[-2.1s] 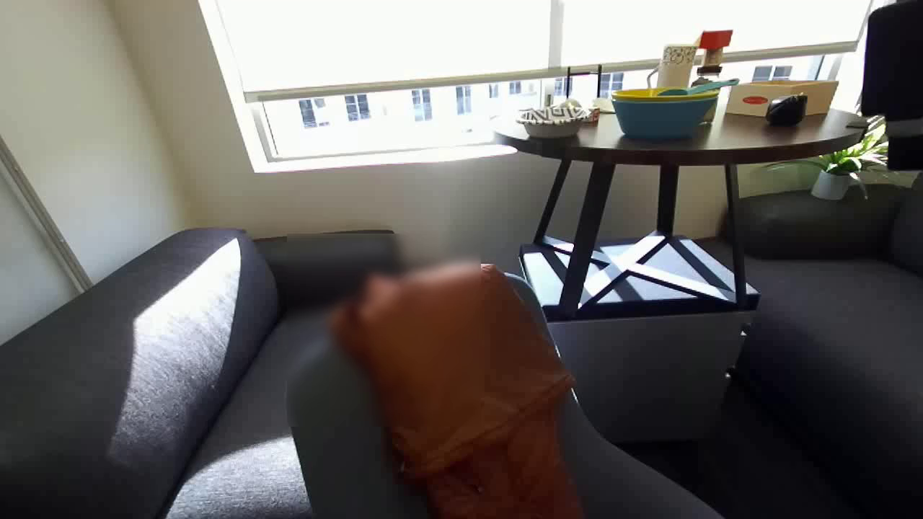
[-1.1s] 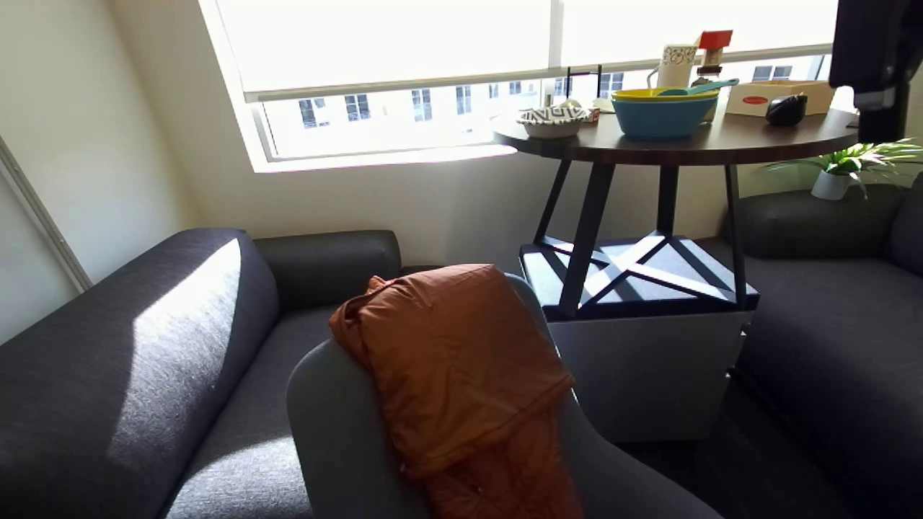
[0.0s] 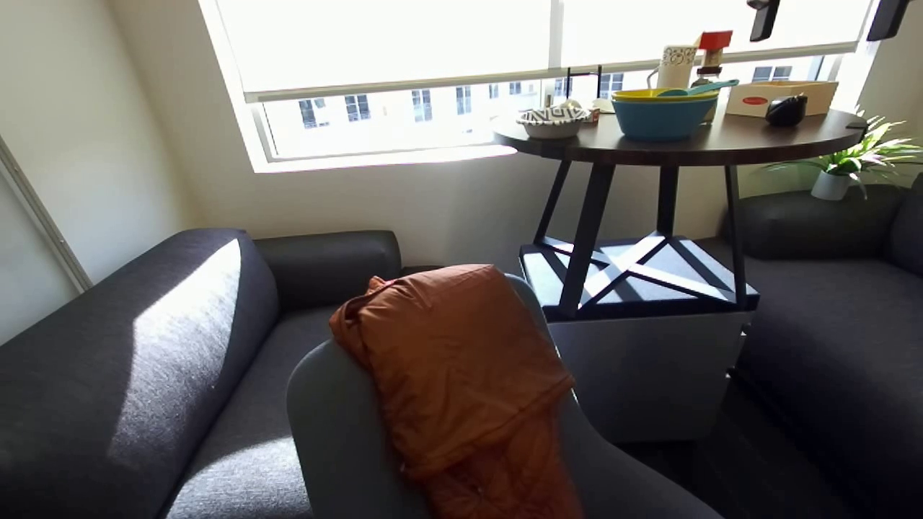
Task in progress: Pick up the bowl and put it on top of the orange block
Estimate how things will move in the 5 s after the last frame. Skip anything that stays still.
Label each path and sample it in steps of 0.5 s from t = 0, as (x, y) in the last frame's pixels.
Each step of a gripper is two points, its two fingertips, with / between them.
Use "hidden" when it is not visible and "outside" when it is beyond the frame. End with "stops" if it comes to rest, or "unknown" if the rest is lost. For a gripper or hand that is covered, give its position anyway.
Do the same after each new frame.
white patterned bowl: (552, 123) (552, 123) (552, 123) (552, 123) (552, 123) (552, 123) (552, 123) (551, 123) (547, 121) (548, 115) (561, 33)
gripper: (875, 38)/(764, 40) (814, 51)/(705, 56) (667, 47)/(601, 47) (639, 48)/(585, 45) (612, 74)/(576, 58) (609, 108)/(579, 90) (593, 118)/(571, 103) (582, 124)/(565, 111) (573, 121)/(570, 119) (569, 107)/(568, 106) (589, 0)/outside

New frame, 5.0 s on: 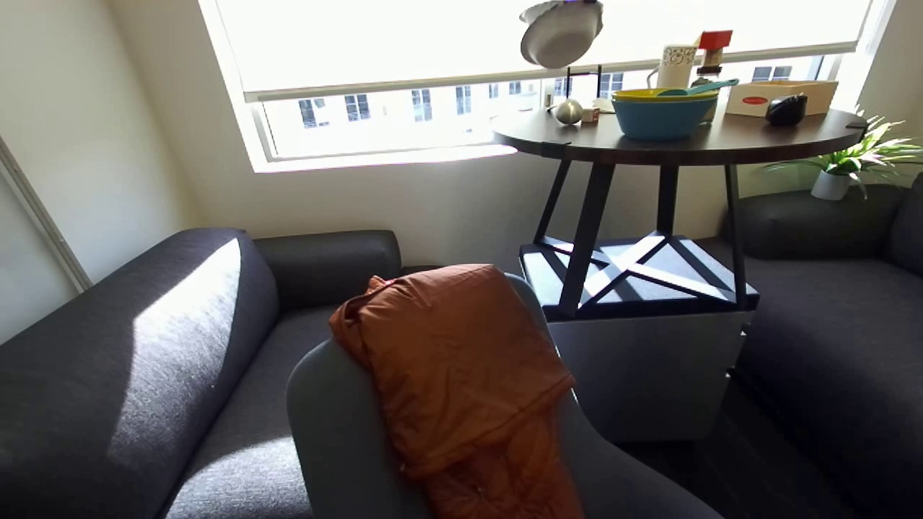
white patterned bowl: (561, 33) (570, 19) (559, 76) (559, 118) (562, 123) (562, 123) (560, 122) (557, 121) hidden hidden hidden
gripper: (589, 0)/outside outside (574, 63)/(573, 62) (586, 109)/(583, 106) (601, 119)/(584, 106) (593, 134)/(571, 116) (577, 131)/(568, 122) (569, 110)/(567, 108) outside outside outside

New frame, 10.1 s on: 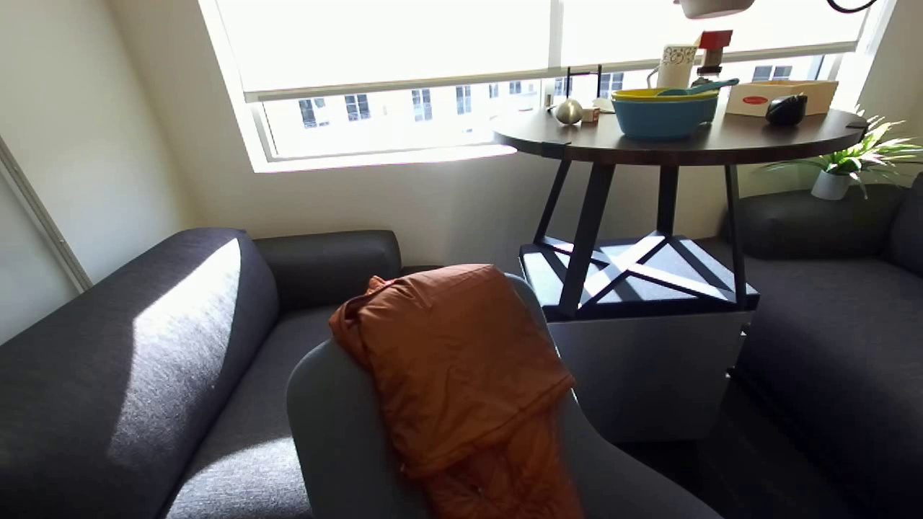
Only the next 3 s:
gripper: outside outside outside outside (752, 7)/outside outside outside

